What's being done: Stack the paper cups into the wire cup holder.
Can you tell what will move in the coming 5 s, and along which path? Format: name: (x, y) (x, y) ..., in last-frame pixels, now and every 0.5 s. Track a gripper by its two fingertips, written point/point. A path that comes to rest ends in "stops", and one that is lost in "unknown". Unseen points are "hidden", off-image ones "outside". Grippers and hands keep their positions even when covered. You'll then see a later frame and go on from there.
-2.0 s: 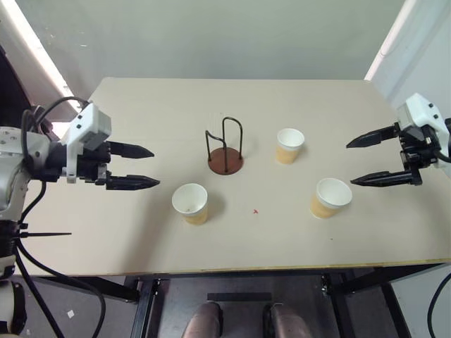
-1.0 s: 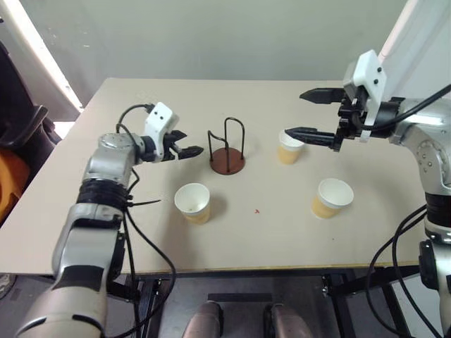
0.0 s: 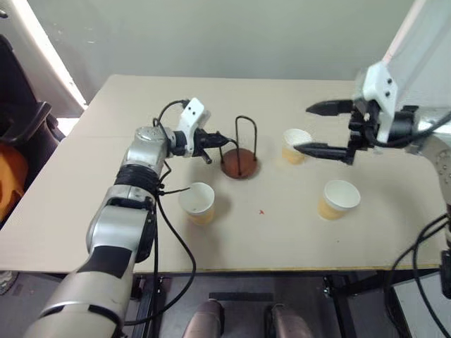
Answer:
wire cup holder with wooden base: (239, 151) (259, 182) (271, 207) (269, 208) (267, 210) (265, 209) (264, 208) (263, 208) stops
yellow and white paper cup: (338, 199) (338, 199) (337, 199) (337, 199) (336, 199) (332, 197) (328, 187) (312, 165) (289, 180) (266, 195) (261, 198)
yellow and white paper cup: (296, 146) (296, 146) (296, 146) (295, 146) (294, 146) (290, 146) stops
left gripper: (228, 139)/(230, 142) (252, 165)/(253, 168) (263, 181)/(263, 189) (241, 163)/(241, 184) (219, 144)/(219, 180) (205, 156)/(207, 196) (197, 155)/(202, 194) (192, 149)/(199, 186) (190, 141)/(200, 177) (189, 133)/(201, 167) (188, 130)/(204, 160)
right gripper: (306, 110)/(293, 147) (316, 146)/(313, 183) (323, 169)/(326, 207) (329, 178)/(330, 214) (335, 187)/(335, 221) (332, 190)/(332, 211) (329, 186)/(325, 196) (320, 149)/(316, 165) (300, 136)/(302, 163) (280, 124)/(289, 162) (288, 123)/(290, 149)

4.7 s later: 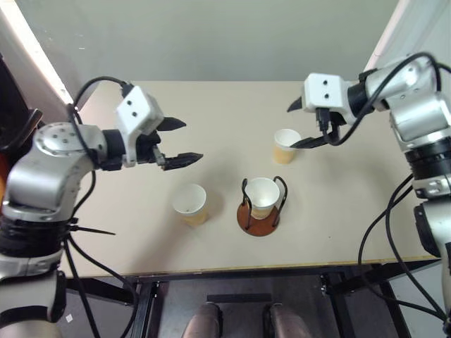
yellow and white paper cup: (287, 146) (288, 146) (289, 139) (279, 137) (268, 165) (261, 186) (259, 196) (259, 196) (260, 196) (264, 196) (268, 196)
yellow and white paper cup: (190, 204) (190, 204) (190, 205) (188, 206) (187, 205) (187, 205) (187, 205) (183, 206) (178, 209) (194, 185) (230, 161)
left gripper: (187, 125)/(203, 156) (189, 133)/(205, 163) (192, 141)/(208, 171) (195, 152)/(204, 186) (192, 163)/(196, 199) (183, 160)/(188, 195) (180, 161)/(181, 192) (184, 173)/(182, 193) (183, 186)/(182, 193) (198, 161)/(199, 166) (236, 134)/(237, 140)
right gripper: (287, 111)/(290, 146) (289, 131)/(290, 150) (291, 142)/(291, 147) (288, 141)/(285, 149) (278, 170)/(276, 180) (262, 160)/(274, 187) (238, 145)/(248, 184) (228, 146)/(230, 184) (238, 144)/(238, 180) (289, 143)/(289, 180) (342, 146)/(342, 187)

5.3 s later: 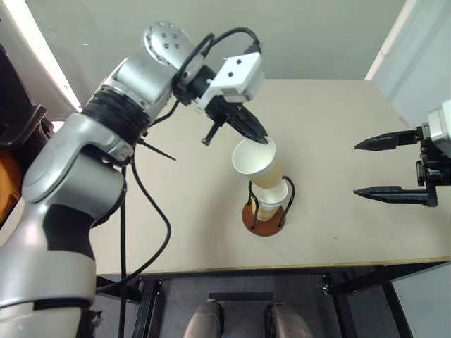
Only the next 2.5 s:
wire cup holder with wooden base: (266, 208) (273, 211) (274, 211) (275, 211) (270, 210) (267, 209)
yellow and white paper cup: (267, 201) (274, 203) (276, 204) (278, 205) (273, 205) (269, 204)
yellow and white paper cup: (268, 196) (275, 199) (277, 200) (279, 201) (274, 200) (271, 199)
yellow and white paper cup: (257, 163) (267, 175) (273, 185) (280, 194) (276, 195) (272, 194)
left gripper: (267, 137)/(267, 143) (280, 153)/(279, 158) (292, 146)/(285, 159) (303, 139)/(291, 159) (227, 148)/(221, 170) (147, 170)/(149, 191)
right gripper: (354, 148)/(353, 192) (352, 149)/(348, 192) (350, 149)/(347, 193) (348, 149)/(347, 194) (349, 153)/(349, 194) (352, 158)/(352, 194)

